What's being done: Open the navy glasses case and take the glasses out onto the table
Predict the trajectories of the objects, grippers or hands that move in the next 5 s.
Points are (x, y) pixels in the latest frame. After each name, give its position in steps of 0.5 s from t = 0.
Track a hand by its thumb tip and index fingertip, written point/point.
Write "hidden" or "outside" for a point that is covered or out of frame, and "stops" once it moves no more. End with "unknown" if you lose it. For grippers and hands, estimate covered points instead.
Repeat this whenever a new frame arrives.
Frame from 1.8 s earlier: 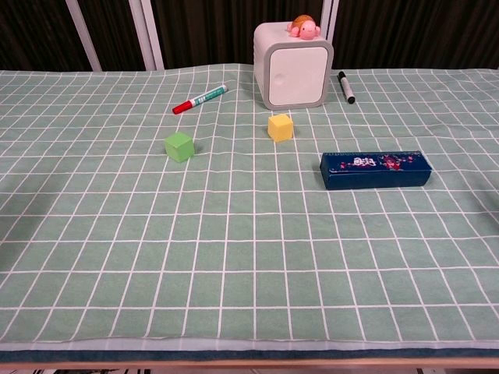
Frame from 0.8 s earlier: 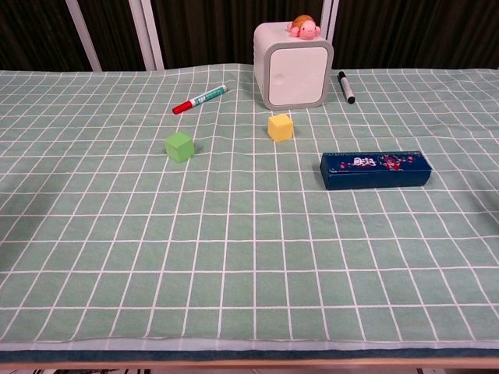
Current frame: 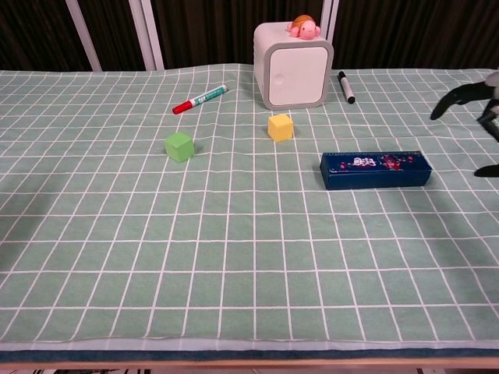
five-fingered robot hand: (475, 174)/(433, 118) (375, 184)/(338, 139) (355, 185)/(327, 143) (351, 178)/(328, 144) (346, 178)/(324, 147) (340, 178)/(319, 148) (337, 177)/(317, 148) (335, 176)/(317, 151) (335, 175)/(317, 154) (340, 175)/(320, 157) (343, 171)/(322, 155)

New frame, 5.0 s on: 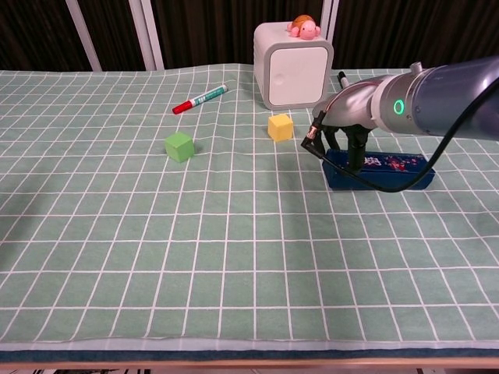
navy glasses case: (378, 171) (380, 169) (380, 166) stops
five-fingered robot hand: (343, 171)/(322, 155) (344, 169)/(325, 155) (345, 158)/(327, 151) (345, 156)/(330, 151) (344, 142)/(331, 135) (364, 138)/(346, 108) (390, 142)/(361, 93) (422, 166)/(388, 108) (442, 190)/(407, 125) (438, 198)/(409, 133) (434, 194)/(411, 132)

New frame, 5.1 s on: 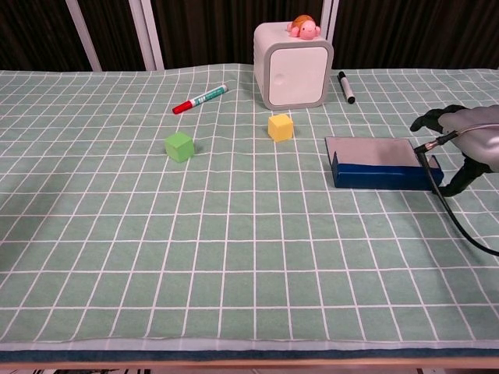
navy glasses case: (382, 164) (380, 162) (370, 157) (363, 154) (355, 152) (345, 151) (331, 150) (323, 150) stops
thin-rimmed glasses: hidden hidden hidden hidden (370, 157) (363, 152) (352, 149) (344, 146) stops
five-fingered robot hand: (434, 192)/(412, 130) (437, 182)/(419, 122) (423, 164)/(417, 110) (417, 151)/(411, 98) (409, 143)/(404, 96) (395, 138)/(391, 93) (376, 137)/(376, 93) (364, 131)/(366, 89) (376, 117)/(371, 67) (390, 144)/(355, 93) (410, 172)/(364, 126)

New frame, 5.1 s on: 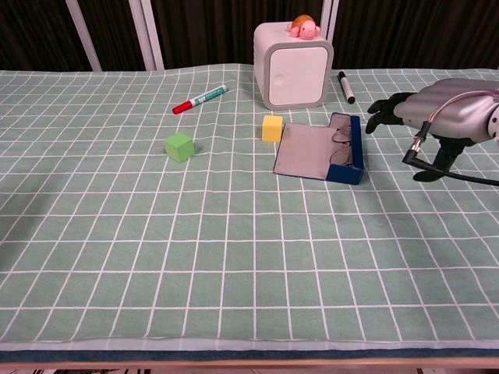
navy glasses case: (321, 150) (321, 150) (322, 150) (326, 151) (334, 154) (342, 156) (351, 156) (356, 156) (359, 155) (363, 154) (367, 152)
thin-rimmed glasses: (342, 146) (342, 146) (343, 146) (345, 146) (350, 147) (356, 147) (360, 145) (363, 143) (363, 142) (364, 139) (364, 137)
five-fingered robot hand: (414, 178)/(367, 132) (388, 198)/(342, 152) (386, 200)/(347, 161) (394, 200)/(356, 165) (412, 198)/(370, 165) (426, 196)/(384, 164) (434, 190)/(394, 159) (436, 184)/(399, 155) (437, 179)/(401, 152) (441, 171)/(406, 145) (436, 165)/(403, 140)

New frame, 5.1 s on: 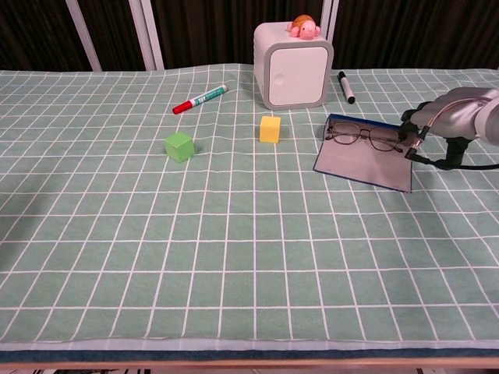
five-fingered robot hand: (434, 164)/(402, 139) (426, 158)/(397, 134) (423, 152)/(395, 129) (421, 149)/(391, 121) (414, 141)/(382, 103) (387, 118)/(367, 96) (361, 119)/(349, 105) (355, 124)/(345, 113) (354, 123)/(347, 114) (356, 124)/(350, 116) (358, 123)/(353, 117)

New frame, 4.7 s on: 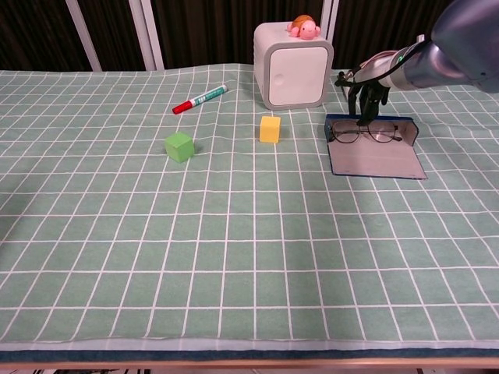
navy glasses case: (375, 146) (375, 147) (373, 145) (368, 139) (364, 131) (356, 134) (339, 137) (320, 136) (314, 130) (320, 108) (363, 91)
thin-rimmed glasses: (364, 132) (365, 132) (364, 129) (362, 122) (359, 113) (352, 118) (335, 121) (317, 125) (322, 167) (324, 183) (324, 183)
five-fingered robot hand: (357, 124)/(352, 116) (358, 123)/(353, 117) (359, 119)/(354, 113) (358, 111)/(354, 105) (355, 102)/(349, 94) (345, 104)/(340, 96) (327, 106)/(322, 98) (308, 104)/(303, 96) (302, 98)/(297, 89) (313, 74)/(307, 65) (357, 55)/(353, 46)

